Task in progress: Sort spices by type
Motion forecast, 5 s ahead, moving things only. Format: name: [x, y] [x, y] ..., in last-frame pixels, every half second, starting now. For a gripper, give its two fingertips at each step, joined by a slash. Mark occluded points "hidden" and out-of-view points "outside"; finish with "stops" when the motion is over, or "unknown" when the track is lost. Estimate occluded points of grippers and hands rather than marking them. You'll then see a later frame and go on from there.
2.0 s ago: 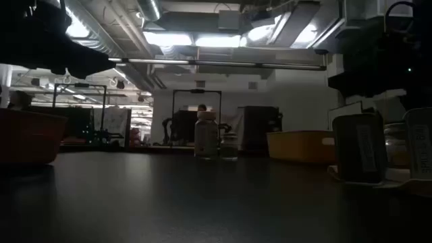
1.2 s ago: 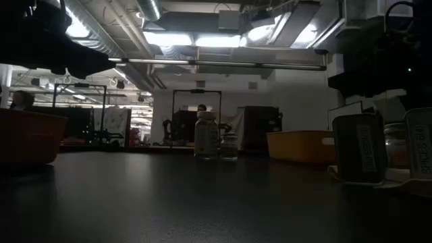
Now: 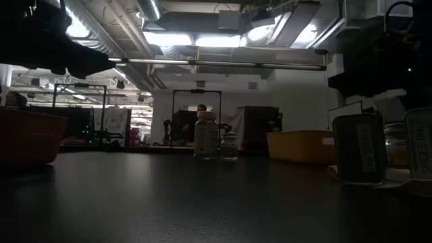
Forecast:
robot's left gripper: [115, 65]/[107, 60] [115, 65]/[107, 60] [115, 65]/[107, 60] [115, 65]/[108, 60] [115, 65]/[108, 59] [115, 65]/[108, 59] [116, 58]/[109, 52] [116, 59]/[111, 52] [116, 59]/[111, 52] [116, 65]/[110, 58] [116, 65]/[110, 58]
robot's right gripper: [326, 90]/[327, 93] [326, 90]/[327, 93] [326, 89]/[327, 92] [326, 86]/[327, 91] [326, 86]/[328, 92] [326, 83]/[327, 91] [330, 63]/[329, 72] [311, 62]/[311, 70] [264, 80]/[266, 84] [237, 97]/[238, 101] [227, 118]/[227, 119]

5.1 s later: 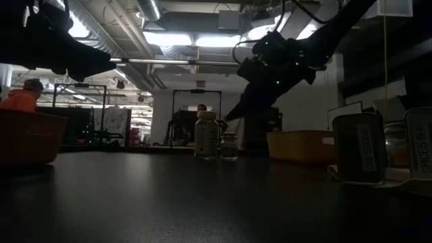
small clear glass spice jar: [229, 146] [229, 146] [229, 146] [229, 146] [241, 138] [273, 118] [298, 102] hidden hidden hidden hidden
robot's right gripper: [225, 121]/[225, 121] [225, 126]/[226, 124] [225, 135]/[226, 133] [225, 150]/[226, 147] [226, 140]/[226, 138] [256, 103]/[258, 102] [303, 114]/[308, 111] [313, 139]/[320, 138] [311, 147]/[319, 146] [309, 147]/[321, 145] [323, 138]/[334, 136]

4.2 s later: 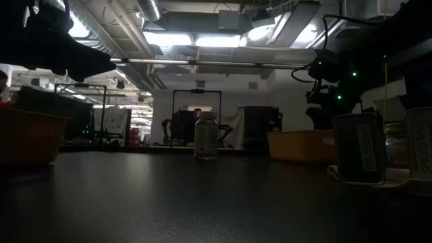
small glass jar of orange-brown spice: [398, 145] [398, 145] [398, 145] [398, 145] [398, 145] [398, 145] [398, 145] [398, 145] [398, 145] [397, 139] [375, 112]
robot's right gripper: [310, 147]/[319, 146] [309, 145]/[321, 144] [325, 128]/[335, 130] [343, 115]/[351, 123] [366, 110]/[371, 119] [371, 129]/[372, 135] [373, 137]/[373, 143] [378, 145]/[375, 148] [383, 162]/[379, 164] [382, 163]/[378, 162] [372, 130]/[367, 127]

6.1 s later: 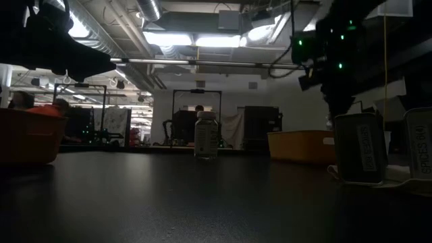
robot's left gripper: [115, 67]/[110, 61] [115, 67]/[110, 61] [115, 67]/[110, 61] [115, 67]/[110, 61] [115, 67]/[110, 61] [117, 51]/[113, 41] [132, 59]/[133, 51] [159, 78]/[164, 74] [178, 73]/[184, 70] [186, 98]/[197, 93] [188, 122]/[199, 120]
robot's right gripper: [330, 134]/[330, 132] [325, 146]/[327, 143] [324, 146]/[327, 143] [327, 145]/[329, 142] [336, 129]/[338, 127] [316, 115]/[317, 118] [308, 113]/[310, 116] stops

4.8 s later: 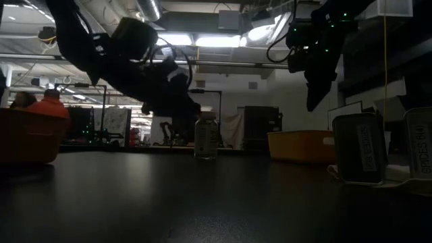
large white-lidded seasoning jar: [206, 136] [206, 136] [207, 135] [206, 135] [195, 113] [144, 104] [83, 99] [39, 98] [58, 106] [54, 119] [47, 124]
red-orange plastic bin: [27, 137] [27, 137] [27, 137] [27, 137] [27, 137] [27, 137] [27, 137] [28, 137] [34, 139] [39, 139] [41, 140]
robot's left gripper: [188, 115]/[199, 112] [194, 121]/[205, 118] [207, 120]/[220, 119] [209, 120]/[218, 120] [203, 103]/[211, 101] [156, 67]/[156, 57] [90, 76]/[83, 60] [80, 97]/[75, 87] [95, 91]/[93, 84] [98, 112]/[98, 110] [94, 120]/[92, 119]

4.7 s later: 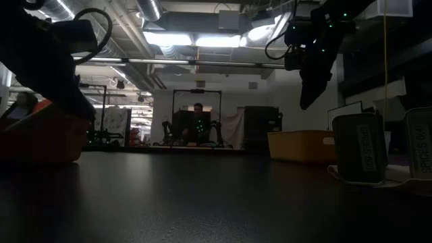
large white-lidded seasoning jar: [47, 124] [47, 124] [61, 119] stops
red-orange plastic bin: [41, 140] [41, 140] [43, 140] [49, 140] stops
robot's left gripper: [96, 119]/[94, 119] [93, 121]/[90, 120] [94, 109]/[92, 105] [83, 107]/[79, 100] [81, 108]/[80, 99] [87, 104]/[84, 95] [96, 95]/[89, 85] [106, 87]/[103, 77] [138, 63]/[138, 52] [147, 62]/[149, 53] [147, 63]/[150, 53]
robot's right gripper: [299, 111]/[301, 113] [299, 111]/[301, 113] [299, 111]/[301, 113] [299, 111]/[301, 113] [299, 111]/[301, 113] [298, 110]/[300, 113] [298, 110]/[300, 113] [299, 108]/[299, 111] [301, 73]/[294, 85] [334, 50]/[311, 66] [367, 72]/[332, 86]

